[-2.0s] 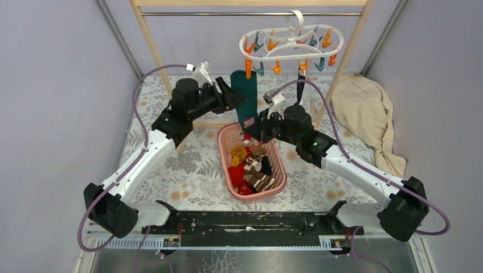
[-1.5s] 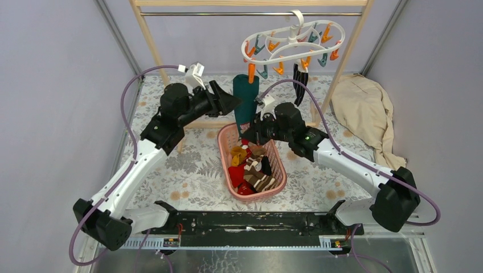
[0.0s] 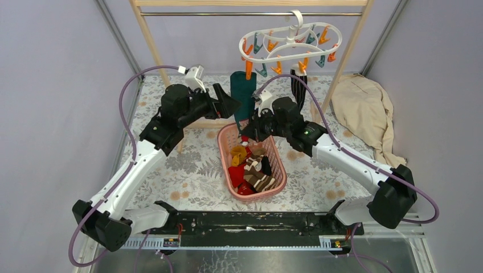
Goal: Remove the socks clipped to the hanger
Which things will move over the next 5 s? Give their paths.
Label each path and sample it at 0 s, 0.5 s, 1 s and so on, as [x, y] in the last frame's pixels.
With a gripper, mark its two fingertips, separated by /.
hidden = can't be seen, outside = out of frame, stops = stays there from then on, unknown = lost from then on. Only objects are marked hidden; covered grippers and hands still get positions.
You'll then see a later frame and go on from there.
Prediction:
teal Christmas sock: [243, 103] [243, 101] [245, 103] [246, 104] [246, 105] [247, 106] [247, 106] [247, 106] [248, 107] [250, 139] [254, 149]
robot's left gripper: [223, 102]/[240, 102] [221, 92]/[238, 92] [223, 67]/[241, 72] [232, 60]/[244, 67] [238, 56]/[248, 63] [244, 56]/[253, 63] [247, 59]/[254, 65] [250, 61]/[255, 64] [252, 58]/[255, 60] [252, 59]/[254, 61] [244, 66]/[251, 71]
robot's right gripper: [243, 132]/[243, 132] [244, 130]/[244, 130] [247, 132]/[247, 132] [248, 136]/[248, 136] [249, 136]/[249, 136] [249, 137]/[249, 137] [249, 137]/[249, 137] [250, 136]/[250, 136] [250, 138]/[250, 138] [257, 153]/[257, 153] [259, 159]/[259, 159]

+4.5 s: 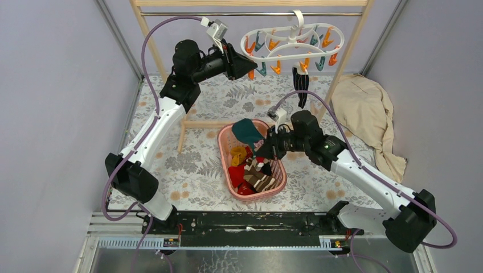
teal Christmas sock: [250, 139] [254, 148] [258, 155] stops
black striped sock: [301, 86] [298, 85] [296, 85] [298, 85] [296, 87] [295, 88] [294, 89] [293, 89] [292, 90] [290, 90] [287, 93]
robot's left gripper: [252, 59]/[254, 61] [244, 66]/[251, 71] [239, 75]/[248, 81] [225, 91]/[239, 100] [212, 121]/[225, 127] [203, 144]/[215, 149] [202, 154]/[213, 159] [202, 155]/[215, 160] [201, 160]/[215, 164] [204, 156]/[217, 159] [206, 153]/[218, 156]
robot's right gripper: [257, 153]/[257, 153] [259, 159]/[259, 159] [259, 162]/[267, 158] [261, 156]/[276, 148] [273, 156]/[291, 148] [277, 168]/[294, 163] [281, 167]/[298, 163] [275, 157]/[294, 155] [266, 137]/[286, 134] [270, 130]/[291, 128] [295, 127]/[317, 129]

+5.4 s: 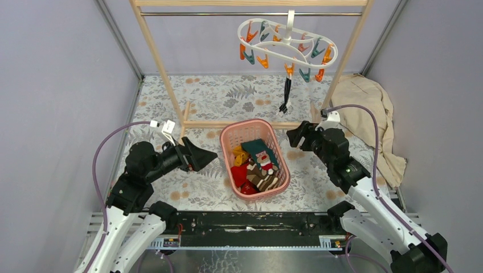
black striped sock: [286, 94] [285, 94] [284, 94] [284, 94] [283, 98] [277, 98] [271, 96] [271, 98] [271, 101] stops
robot's left gripper: [206, 153]/[218, 155] [208, 151]/[220, 152] [211, 151]/[223, 153] [213, 153]/[225, 154] [214, 152]/[226, 153] [218, 140]/[228, 143] [226, 130]/[233, 134] [236, 128]/[242, 134] [239, 129]/[246, 135] [241, 131]/[248, 137] [253, 123]/[261, 128]
robot's right gripper: [288, 131]/[303, 132] [275, 121]/[292, 120] [273, 111]/[289, 111] [271, 100]/[281, 99] [274, 104]/[274, 104] [268, 105]/[269, 105] [263, 106]/[263, 106] [262, 109]/[262, 109] [264, 112]/[264, 112] stops

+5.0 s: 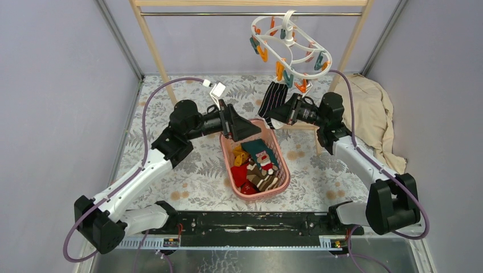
black striped sock: [273, 103] [280, 102] [287, 101] [288, 96] [288, 92] [296, 97] [294, 91] [278, 85] [257, 81] hidden [268, 77]
white clip hanger: [291, 48] [290, 46] [287, 44] [289, 46] [287, 45] [285, 43] [277, 40] [263, 45] [248, 48] stops
robot's left gripper: [253, 123]/[261, 129] [257, 121]/[266, 127] [256, 119]/[267, 127] [257, 118]/[268, 125] [256, 77]/[272, 86] [237, 76]/[255, 79] [217, 110]/[235, 114] [218, 119]/[235, 123] [217, 120]/[234, 124] stops
robot's right gripper: [267, 113]/[267, 113] [273, 112]/[274, 111] [276, 114]/[282, 113] [284, 128]/[296, 127] [298, 123]/[313, 120] [306, 87]/[321, 85] [290, 46]/[304, 45] [266, 30]/[277, 27] [245, 36]/[255, 32] [255, 50]/[275, 43] [281, 103]/[300, 96]

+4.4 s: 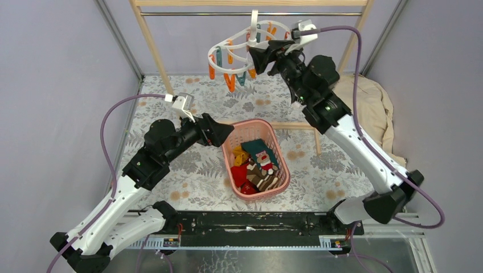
black striped sock: hidden [265, 77] [267, 80] [272, 83] [269, 82] [265, 86] [264, 93] [261, 98] [260, 101] stops
robot's left gripper: [217, 122]/[234, 126] [216, 123]/[232, 127] [215, 126]/[231, 130] [216, 128]/[232, 132] [216, 129]/[233, 133] [217, 130]/[233, 134] [225, 129]/[239, 133] [234, 130]/[246, 135] [238, 116]/[246, 121] [245, 109]/[252, 113] [252, 109]/[253, 111]
robot's right gripper: [250, 48]/[269, 41] [284, 92]/[303, 85] [272, 120]/[293, 115] [258, 113]/[278, 108] [263, 92]/[272, 92] [274, 94]/[274, 94] [263, 104]/[263, 104] [256, 118]/[256, 118] [255, 123]/[255, 123] stops

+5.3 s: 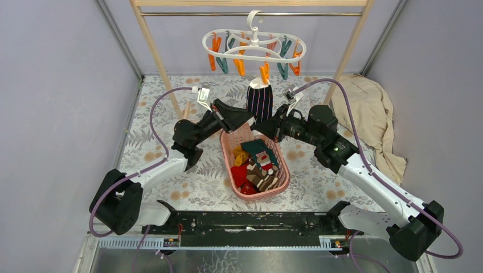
black striped sock: [260, 103] [260, 103] [263, 102] [263, 101] [258, 100] [255, 102] [253, 104] [253, 105] [253, 107] [246, 124] [247, 127]
robot's left gripper: [253, 109]/[254, 110] [255, 110]/[255, 110] [257, 105]/[257, 105] [256, 106]/[256, 106] [249, 105]/[249, 105] [247, 108]/[247, 108] [244, 109]/[244, 109] [243, 110]/[243, 110] [243, 112]/[243, 112] [243, 113]/[243, 113] [240, 118]/[240, 118]
robot's right gripper: [255, 126]/[255, 126] [255, 126]/[256, 126] [258, 130]/[266, 124] [268, 131]/[279, 124] [270, 113]/[283, 106] [259, 87]/[273, 80] [255, 77]/[269, 71] [255, 70]/[267, 65] [260, 65]/[268, 62] [262, 64]/[265, 63] [261, 69]/[272, 66]

